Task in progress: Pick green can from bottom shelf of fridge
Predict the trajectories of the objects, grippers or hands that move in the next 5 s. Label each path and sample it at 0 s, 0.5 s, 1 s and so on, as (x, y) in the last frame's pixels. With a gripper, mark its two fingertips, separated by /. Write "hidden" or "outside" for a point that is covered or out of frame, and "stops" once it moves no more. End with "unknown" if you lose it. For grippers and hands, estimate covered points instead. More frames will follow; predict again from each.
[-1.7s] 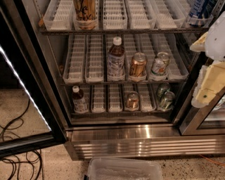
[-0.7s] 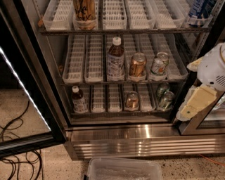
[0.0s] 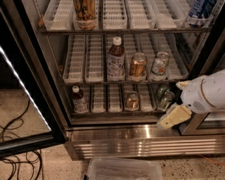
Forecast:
robot gripper: (159, 126)/(176, 84) (158, 121)/(178, 80) (153, 128)/(173, 91) (141, 134)/(165, 104) (131, 130)/(160, 105) (128, 128)/(158, 107) (128, 130)/(158, 110) (136, 126)/(166, 110) (144, 120)/(169, 109) (149, 114)/(171, 108) (149, 112)/(170, 107)

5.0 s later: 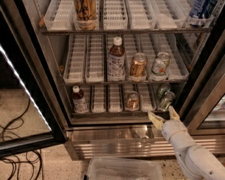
robot gripper: (149, 112)/(170, 107) (152, 112)/(174, 107) (155, 110)/(176, 106) (156, 109)/(177, 105) (155, 108)/(177, 104) (155, 106)/(177, 103) (154, 104)/(177, 101) (154, 102)/(176, 98) (154, 100)/(176, 97) (154, 98)/(176, 95) (156, 98)/(175, 94)

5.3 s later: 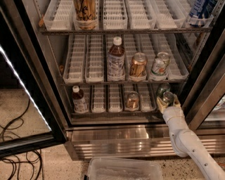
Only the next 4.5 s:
green soda can: (166, 101) (166, 101) (165, 100) (164, 100) (164, 100) (163, 104) (162, 106) (157, 106) (153, 106) (151, 103)
green soda can: (162, 91) (162, 91) hidden hidden hidden (167, 100) stops
robot gripper: (158, 97)/(175, 95) (158, 97)/(174, 95) (158, 97)/(174, 94) (157, 97)/(174, 94) (157, 96)/(173, 93) (156, 101)/(171, 97) (155, 103)/(171, 98) (150, 103)/(166, 97) (146, 104)/(161, 97) (143, 102)/(160, 92)

